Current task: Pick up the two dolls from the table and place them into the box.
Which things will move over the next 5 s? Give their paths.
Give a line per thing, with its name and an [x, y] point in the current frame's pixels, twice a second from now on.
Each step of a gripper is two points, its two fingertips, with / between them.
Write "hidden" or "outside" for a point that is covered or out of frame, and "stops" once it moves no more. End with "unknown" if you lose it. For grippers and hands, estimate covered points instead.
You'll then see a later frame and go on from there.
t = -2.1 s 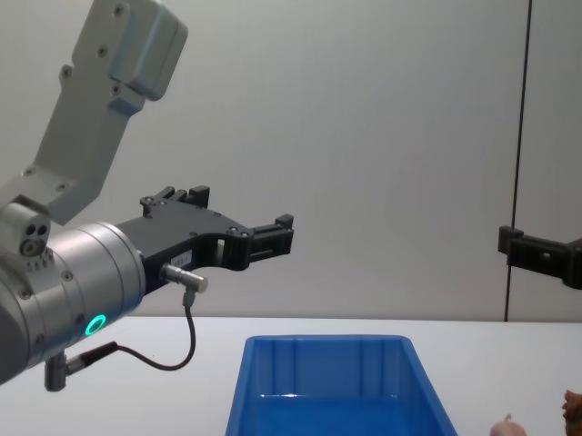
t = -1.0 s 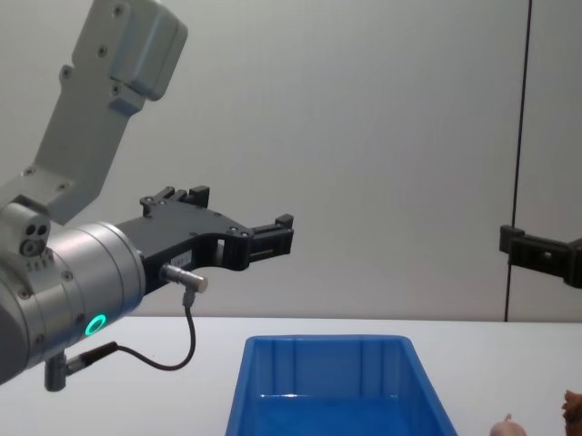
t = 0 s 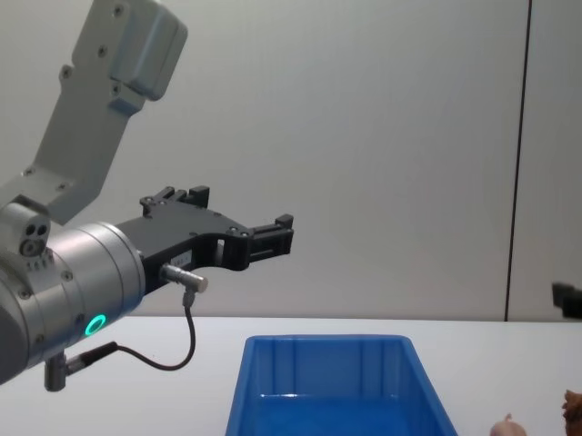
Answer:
brown toy lion: [580, 431] [580, 431] [580, 431] [580, 431] [580, 421] [577, 372] [502, 328] [426, 283] [369, 367] [323, 433] [323, 433]
right gripper: [558, 292]/[580, 263] outside outside outside outside outside outside [432, 320]/[463, 303] [396, 363]/[440, 333] [378, 398]/[434, 358] [434, 409]/[501, 370]

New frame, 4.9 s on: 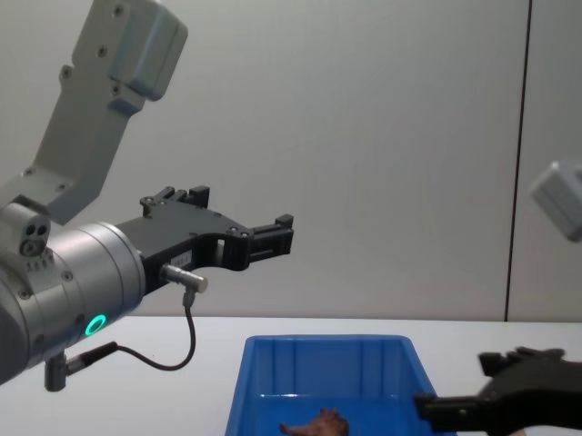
pink toy pig: [510, 434] [510, 434] [510, 434] [510, 434] [507, 428] [502, 390] [462, 308] [398, 397] [272, 421] stops
left gripper: [201, 193]/[286, 223] [201, 193]/[286, 223] [201, 193]/[286, 223] [201, 193]/[286, 223] [201, 193]/[286, 223] [201, 193]/[286, 223] [201, 193]/[286, 223] [201, 193]/[286, 223] [201, 193]/[286, 223] [201, 193]/[286, 223] [184, 213]/[268, 242]
right gripper: [422, 403]/[488, 362] [480, 434]/[550, 398] [506, 434]/[569, 434] outside outside [487, 420]/[530, 405] [446, 340]/[486, 322] [388, 342]/[427, 316] [386, 346]/[447, 306] [436, 338]/[497, 299] [459, 337]/[519, 297]

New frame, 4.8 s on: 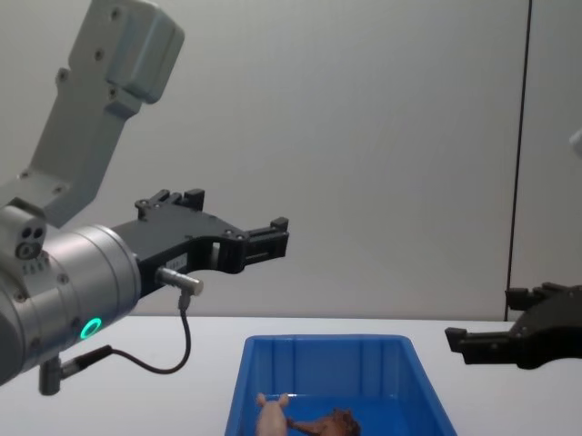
blue toy duck: hidden hidden hidden hidden hidden hidden [135, 434] [148, 373] [207, 279] [320, 358] [379, 407]
left gripper: [196, 196]/[281, 225] [165, 239]/[248, 267] [138, 315]/[217, 349] [115, 388]/[189, 422] [111, 426]/[181, 434] [121, 434]/[167, 434] [123, 434]/[157, 434] [133, 368]/[170, 384] [191, 274]/[230, 293] [233, 222]/[290, 250] [232, 199]/[302, 230]
right gripper: [454, 337]/[515, 297] [466, 336]/[527, 296] stops

